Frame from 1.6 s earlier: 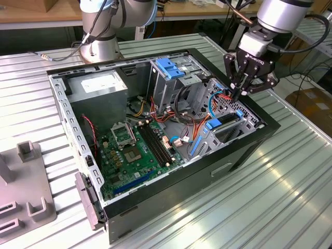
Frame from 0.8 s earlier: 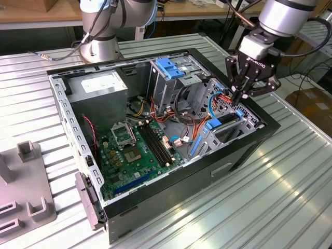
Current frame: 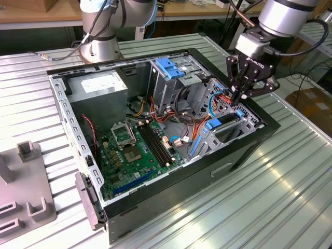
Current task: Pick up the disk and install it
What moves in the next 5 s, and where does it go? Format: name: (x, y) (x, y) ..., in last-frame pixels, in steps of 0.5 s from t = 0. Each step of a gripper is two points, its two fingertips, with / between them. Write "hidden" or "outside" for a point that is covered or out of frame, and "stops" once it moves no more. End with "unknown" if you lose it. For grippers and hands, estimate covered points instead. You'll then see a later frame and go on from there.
multicoloured SATA power cable: (225, 99) (224, 101) (224, 103) (224, 104) stops
gripper: (235, 99)/(237, 101) (234, 101)/(236, 102) (235, 105)/(237, 107) (232, 107)/(234, 109) (232, 108)/(234, 110) stops

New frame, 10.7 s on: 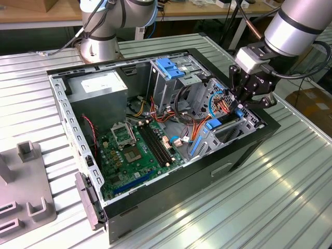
gripper: (232, 107)/(236, 111) (234, 109)/(234, 109) (234, 108)/(234, 109) (234, 108)/(234, 108) (234, 108)/(234, 108) (237, 104)/(237, 104) (240, 98)/(240, 98) (242, 94)/(242, 94) (240, 94)/(240, 94) (235, 90)/(235, 90) (233, 88)/(233, 88)

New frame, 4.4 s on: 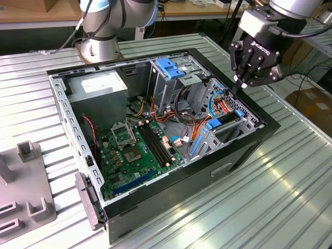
gripper: (236, 91)/(236, 91) (233, 89)/(233, 89) (231, 88)/(231, 88) (231, 88)/(231, 88) (228, 88)/(228, 88) (223, 87)/(228, 91) (221, 85)/(230, 93) (222, 82)/(232, 90) (220, 82)/(230, 89) (219, 85)/(229, 92) (220, 88)/(228, 93)

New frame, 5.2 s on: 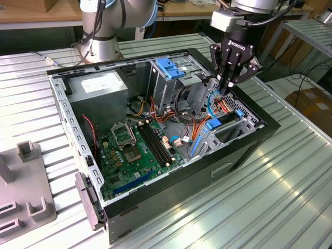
blue SATA data cable: (213, 101) (214, 102) (214, 102) (214, 103) (214, 103) (214, 103) (214, 104) (212, 104) (213, 106) (214, 107) (214, 108)
gripper: (221, 90)/(226, 93) (223, 92)/(227, 94) (224, 93)/(230, 96) (226, 94)/(232, 97) (229, 96)/(231, 97) (229, 97)/(231, 98) (226, 98)/(228, 99) (222, 98)/(224, 99) (224, 102)/(226, 103) (226, 106)/(228, 107) (226, 108)/(228, 109)

